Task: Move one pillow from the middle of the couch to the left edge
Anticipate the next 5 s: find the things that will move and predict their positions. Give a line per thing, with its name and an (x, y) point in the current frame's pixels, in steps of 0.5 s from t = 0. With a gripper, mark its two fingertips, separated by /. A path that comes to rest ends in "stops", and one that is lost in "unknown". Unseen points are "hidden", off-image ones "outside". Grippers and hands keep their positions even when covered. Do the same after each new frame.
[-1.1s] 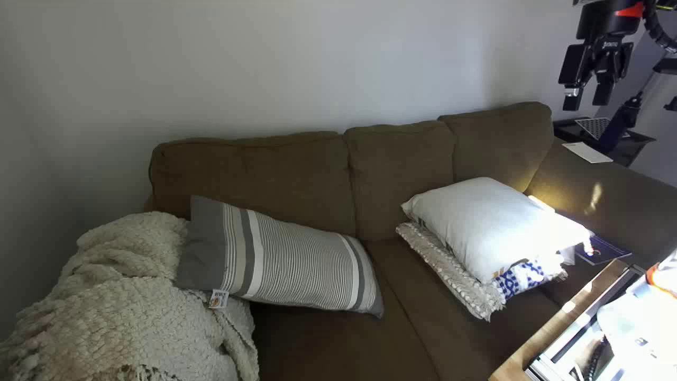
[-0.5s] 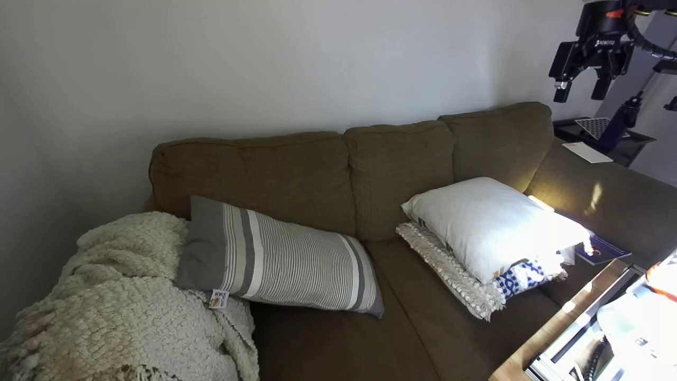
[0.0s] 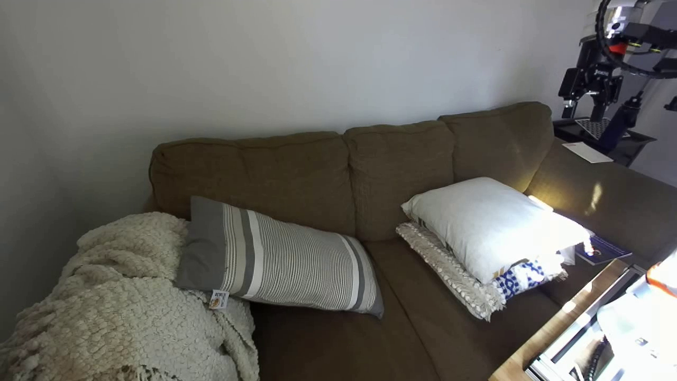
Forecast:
gripper: (595, 122)/(570, 120) (606, 131)/(591, 130) (607, 132)/(598, 136) (622, 176)/(622, 183) (626, 184)/(632, 190) (612, 188)/(615, 195) (583, 203)/(582, 212) (572, 216)/(573, 225) (567, 229)/(570, 237) (560, 231)/(562, 234) (562, 227)/(563, 228)

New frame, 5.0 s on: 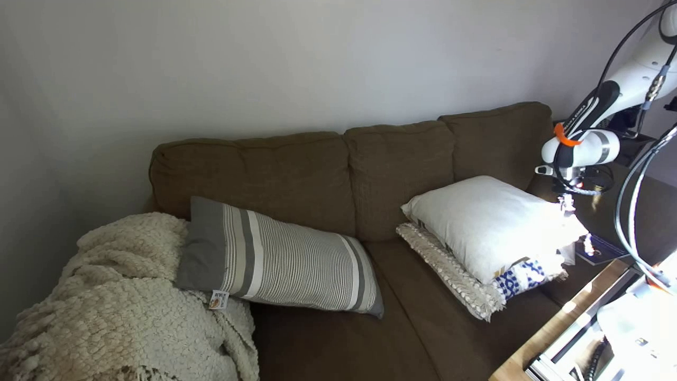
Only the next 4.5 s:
white pillow with wavy yellow and brown pattern: (490, 223) (479, 219) (468, 216) (457, 214) (434, 213) (408, 220) (392, 230) (374, 243) (361, 245) (365, 247)
gripper: (562, 227)/(563, 228) (549, 195)/(550, 196) (536, 180)/(537, 182) (518, 174)/(519, 175) (454, 156)/(456, 157) (405, 158)/(407, 160) (397, 163)/(399, 164) (337, 178)/(341, 180) (277, 158)/(299, 168) (301, 96)/(328, 119)

